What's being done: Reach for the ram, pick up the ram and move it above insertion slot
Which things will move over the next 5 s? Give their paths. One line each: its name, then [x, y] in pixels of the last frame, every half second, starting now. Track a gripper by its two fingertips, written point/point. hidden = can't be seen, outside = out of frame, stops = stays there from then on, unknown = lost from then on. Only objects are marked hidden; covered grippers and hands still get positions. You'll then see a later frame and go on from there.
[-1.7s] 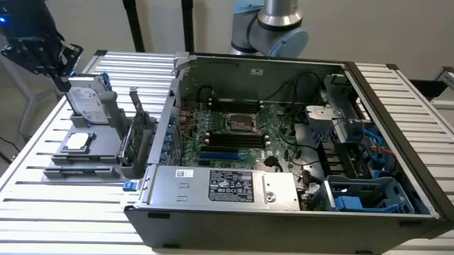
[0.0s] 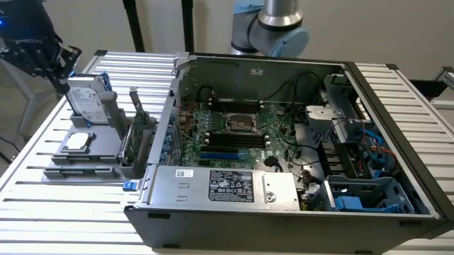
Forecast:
gripper: [66, 90]/[65, 90] [64, 95]/[63, 95] [64, 99]/[63, 99] [64, 104]/[63, 104] [63, 109]/[63, 109] [60, 115]/[60, 115] [59, 119]/[59, 119] stops

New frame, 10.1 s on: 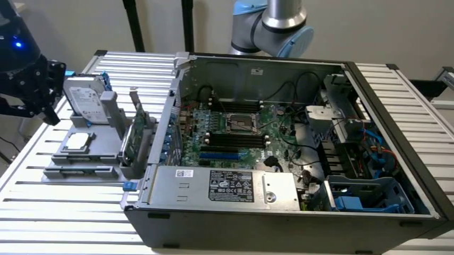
gripper: [55, 123]/[54, 123] [54, 123]/[54, 123] [54, 123]/[54, 124] [54, 124]/[54, 124] [55, 125]/[55, 125] [56, 125]/[56, 125] [57, 125]/[57, 125] [58, 124]/[57, 129] [61, 125]/[57, 137] [62, 131]/[58, 142] [64, 136]/[59, 148]

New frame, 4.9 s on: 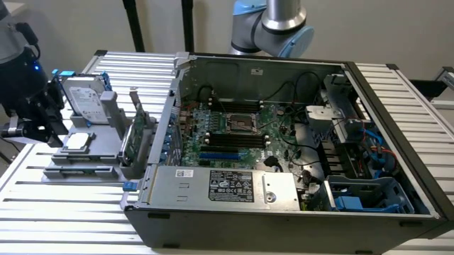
gripper: [63, 135]/[59, 147] [65, 138]/[60, 150] [67, 142]/[63, 153] [69, 145]/[65, 156] [71, 148]/[67, 159] [73, 150]/[69, 162] [75, 153]/[72, 165] [77, 156]/[73, 168] [79, 159]/[75, 170] [81, 161]/[77, 173] [82, 164]/[79, 175]

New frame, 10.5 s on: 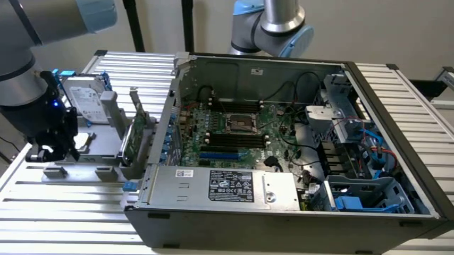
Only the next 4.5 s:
green RAM stick: [73, 158] [73, 152] [73, 145] [74, 139] [78, 131] [85, 123] [89, 115] [95, 108] [104, 102] [115, 101]
gripper: [76, 162]/[75, 163] [72, 155]/[72, 157] [71, 148]/[70, 149] [74, 140]/[73, 142] [82, 133]/[82, 135] [91, 125]/[90, 126] [98, 115]/[98, 117] [105, 106]/[104, 107] [113, 102]/[113, 103] [126, 101]/[126, 102]

